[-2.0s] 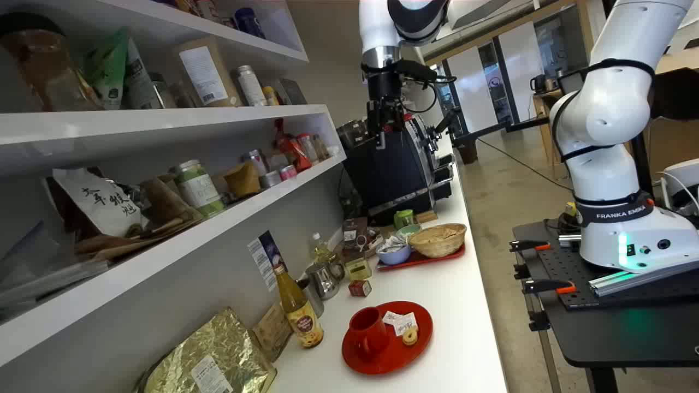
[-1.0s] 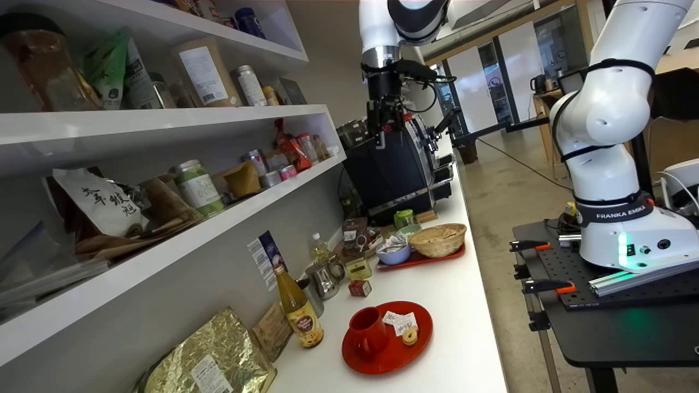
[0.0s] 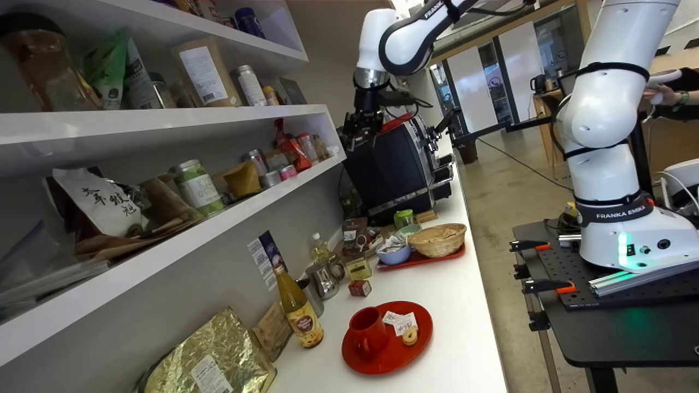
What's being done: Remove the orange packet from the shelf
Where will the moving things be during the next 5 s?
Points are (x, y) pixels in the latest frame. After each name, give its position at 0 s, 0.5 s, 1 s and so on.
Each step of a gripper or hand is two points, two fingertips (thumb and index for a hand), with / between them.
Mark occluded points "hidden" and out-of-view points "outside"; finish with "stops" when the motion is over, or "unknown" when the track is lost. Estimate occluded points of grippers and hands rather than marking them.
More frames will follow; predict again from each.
orange-red Tim Hortons packet: (291, 148) (291, 148) (291, 148) (291, 148) (291, 148) (292, 148) (299, 144) (323, 139) (332, 176) (331, 225) (311, 272)
human hand: (653, 85)/(644, 93) outside outside outside outside outside (667, 59)/(659, 68) outside outside outside outside
gripper: (369, 147)/(350, 151) (349, 141)/(332, 147) (321, 140)/(303, 145) (302, 145)/(285, 151) (295, 149)/(281, 155) (289, 151)/(286, 152) (296, 146)/(295, 146) (322, 135)/(322, 135) (332, 166)/(332, 167) (335, 220)/(335, 221) (319, 267)/(319, 268)

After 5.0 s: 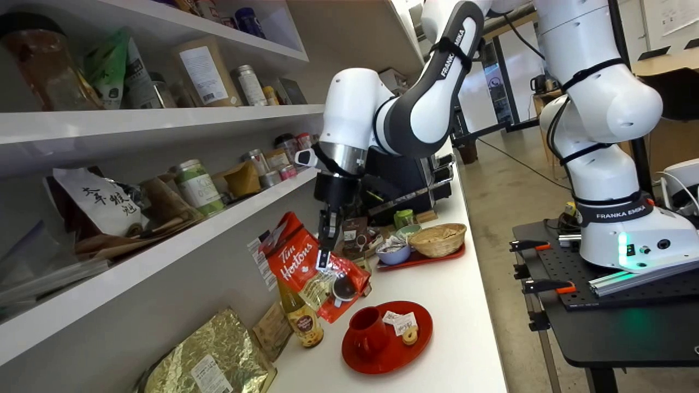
orange-red Tim Hortons packet: (311, 272) (308, 320) (303, 350) (302, 368) (302, 380) (300, 382) (297, 382) stops
gripper: (319, 267)/(319, 268) (316, 316)/(316, 317) (312, 347)/(312, 348) (313, 367)/(313, 368) (315, 381)/(316, 383) (313, 379)/(314, 381) (310, 379)/(311, 381) stops

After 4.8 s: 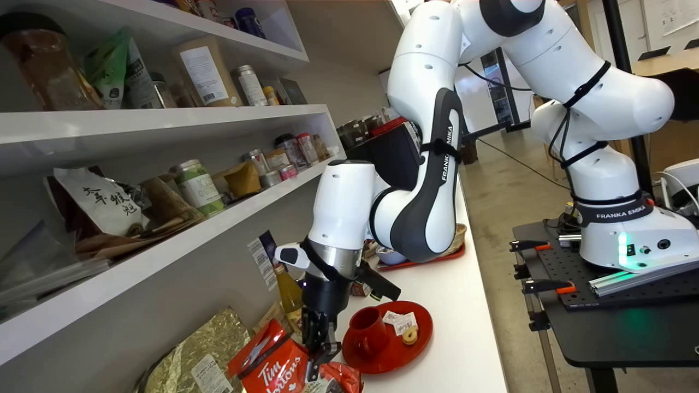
gripper: (307, 379)/(308, 381) (307, 379)/(308, 381) (307, 379)/(308, 380) (307, 379)/(308, 380) (307, 378)/(308, 380) (311, 386)/(312, 388) outside outside outside outside outside

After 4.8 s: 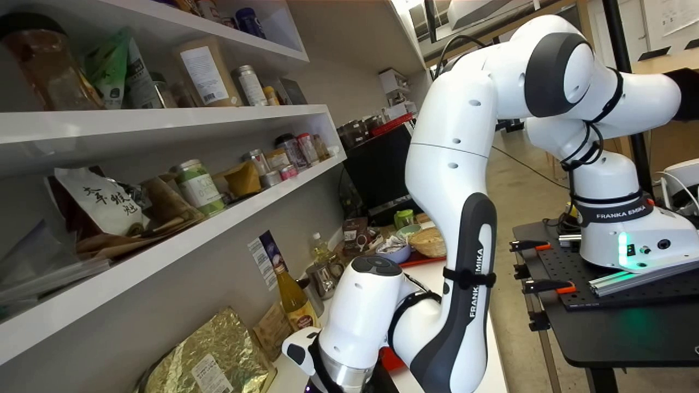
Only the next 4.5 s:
gripper: outside outside (322, 384)/outside (335, 317)/(350, 349) (331, 266)/(336, 292) stops

